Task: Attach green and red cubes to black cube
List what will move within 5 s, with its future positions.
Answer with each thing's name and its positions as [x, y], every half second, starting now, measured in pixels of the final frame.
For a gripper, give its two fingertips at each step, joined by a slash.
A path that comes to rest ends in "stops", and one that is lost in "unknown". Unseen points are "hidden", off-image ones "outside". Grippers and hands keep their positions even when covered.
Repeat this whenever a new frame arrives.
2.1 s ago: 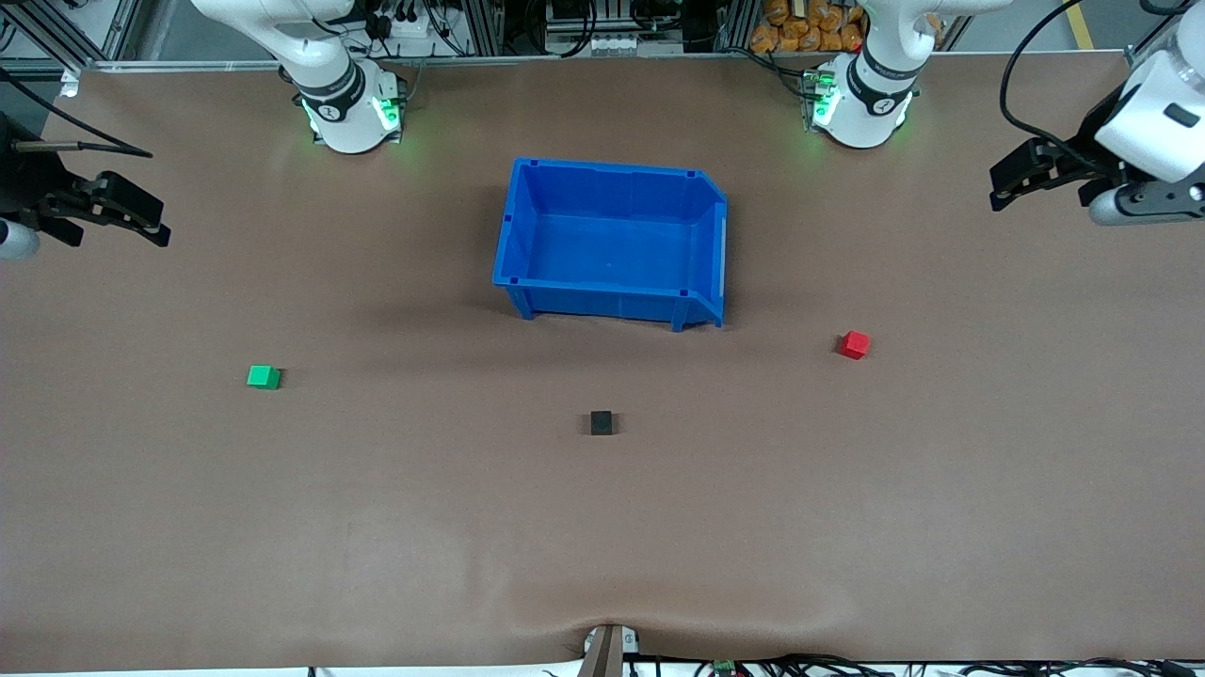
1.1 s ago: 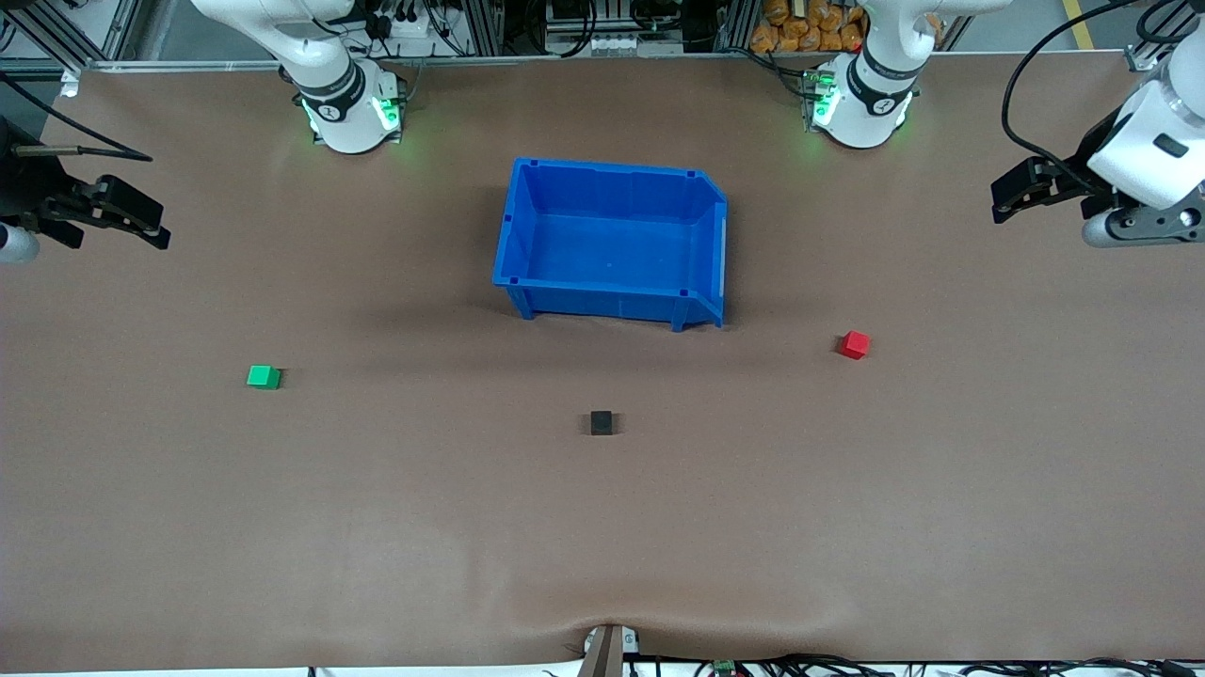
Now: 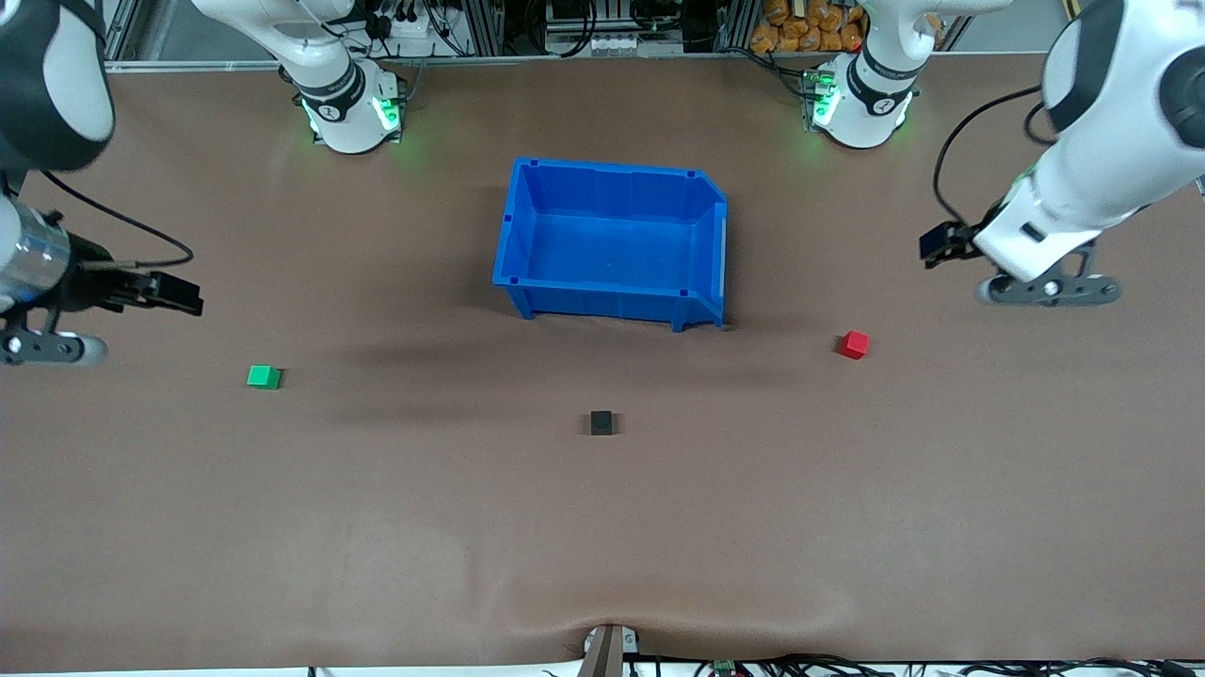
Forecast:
green cube: [264, 376] [264, 376] [264, 376] [264, 376] [264, 376] [268, 378] [288, 387] [323, 396] [410, 402] [497, 407] [533, 412]
red cube: [855, 344] [855, 344] [855, 344] hidden hidden hidden hidden hidden hidden [736, 444] [701, 437]
robot's left gripper: [931, 272]/[1002, 271] [879, 320]/[939, 322] [837, 342]/[888, 353] [837, 344]/[886, 362] [840, 344]/[882, 361] [836, 348]/[870, 360] [840, 355]/[860, 361] [840, 379]/[861, 380] [829, 434]/[846, 424] [755, 459]/[762, 439] [685, 450]/[685, 429]
robot's right gripper: [125, 304]/[196, 307] [141, 324]/[206, 330] [191, 369]/[247, 377] [230, 383]/[278, 390] [235, 382]/[279, 386] [252, 382]/[271, 384] [264, 392]/[281, 397] [312, 393]/[326, 406] [407, 395]/[416, 414] [495, 397]/[501, 419] [551, 405]/[552, 426]

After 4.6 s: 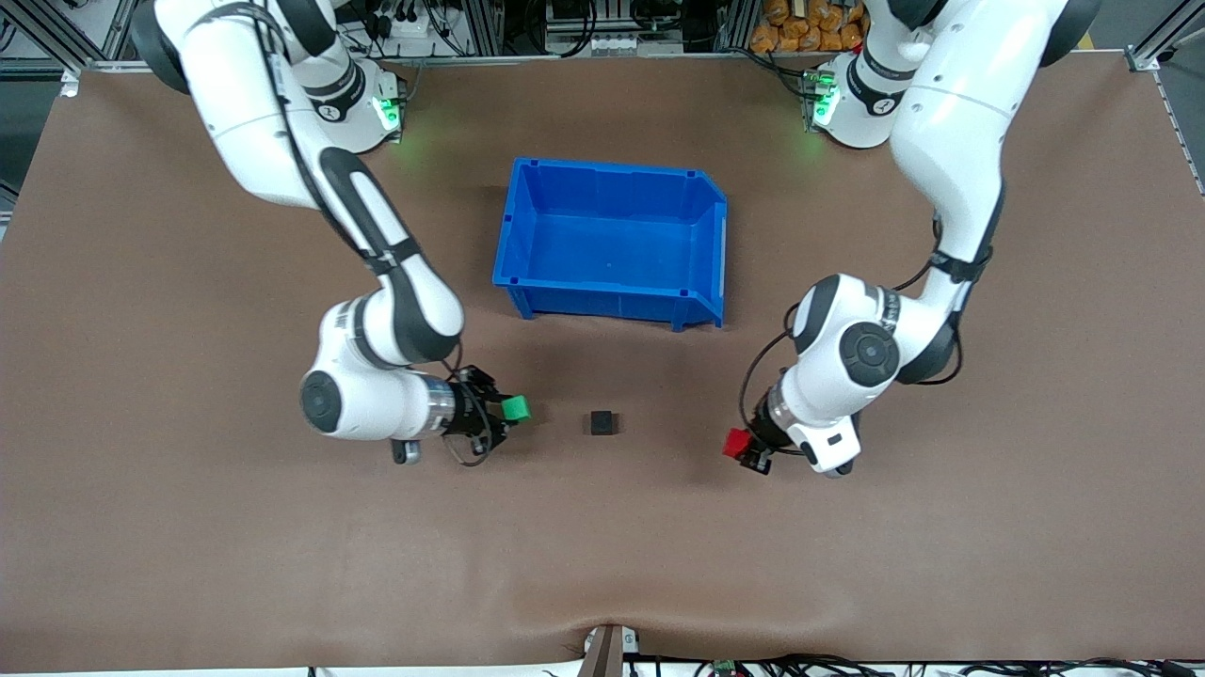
green cube: [514, 408] [537, 414] [561, 419] [576, 421] stops
red cube: [736, 444] [692, 435] [648, 427] [628, 420] stops
robot's left gripper: [742, 460]/[747, 440] [678, 447]/[677, 426] [647, 439]/[644, 419] [631, 431]/[628, 411] [630, 430]/[627, 410] [628, 430]/[626, 402] [625, 435]/[626, 388] [663, 441]/[672, 390] [758, 429]/[789, 378] [825, 377]/[875, 334] [872, 317]/[940, 289]
robot's right gripper: [507, 400]/[512, 421] [552, 406]/[552, 427] [563, 410]/[561, 431] [570, 411]/[568, 432] [575, 412]/[573, 432] [575, 412]/[573, 432] [575, 410]/[573, 433] [552, 404]/[553, 453] [429, 410]/[450, 457] [295, 448]/[336, 479] [157, 457]/[207, 479]

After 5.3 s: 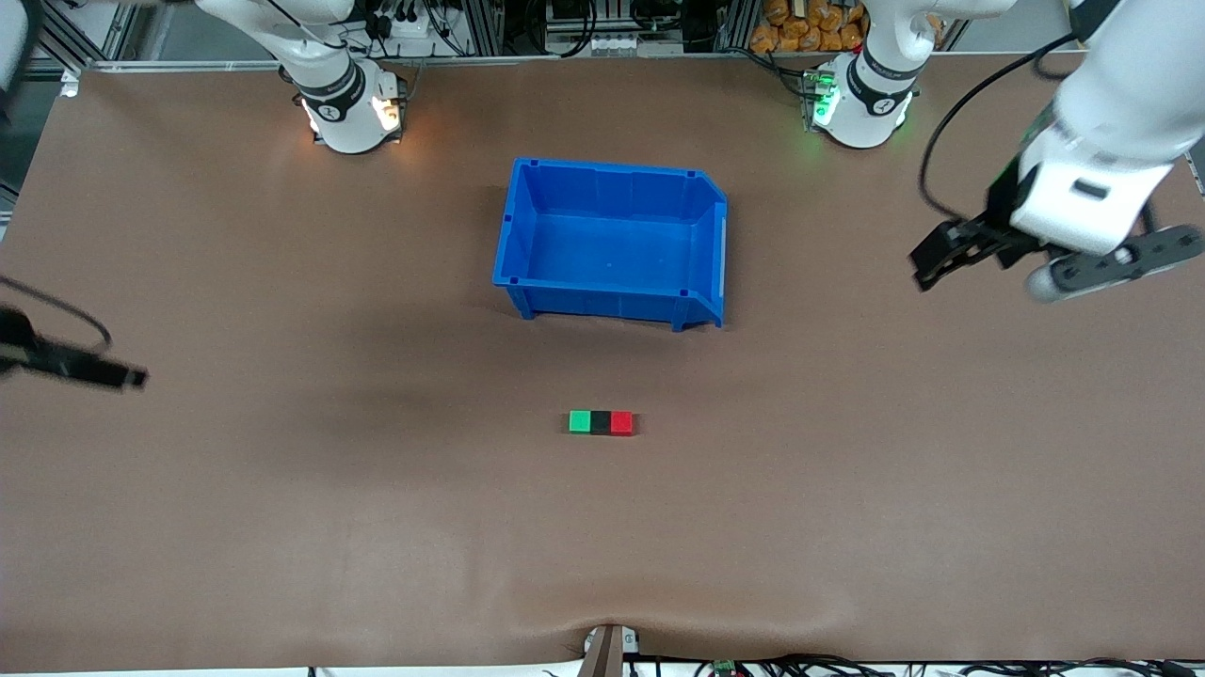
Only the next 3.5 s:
robot's left gripper: [928, 290]/[1004, 268] [993, 195]/[1079, 178] [1010, 174]/[1097, 160] [1001, 178]/[1086, 165] [1018, 198]/[1097, 187] [1014, 207]/[1092, 198] [1004, 212]/[1084, 204] [997, 216]/[1077, 209]
robot's right gripper: [82, 358]/[144, 379] [118, 268]/[184, 283] [83, 256]/[160, 268] [93, 249]/[173, 248] [84, 238]/[165, 233] [68, 239]/[149, 236] stops

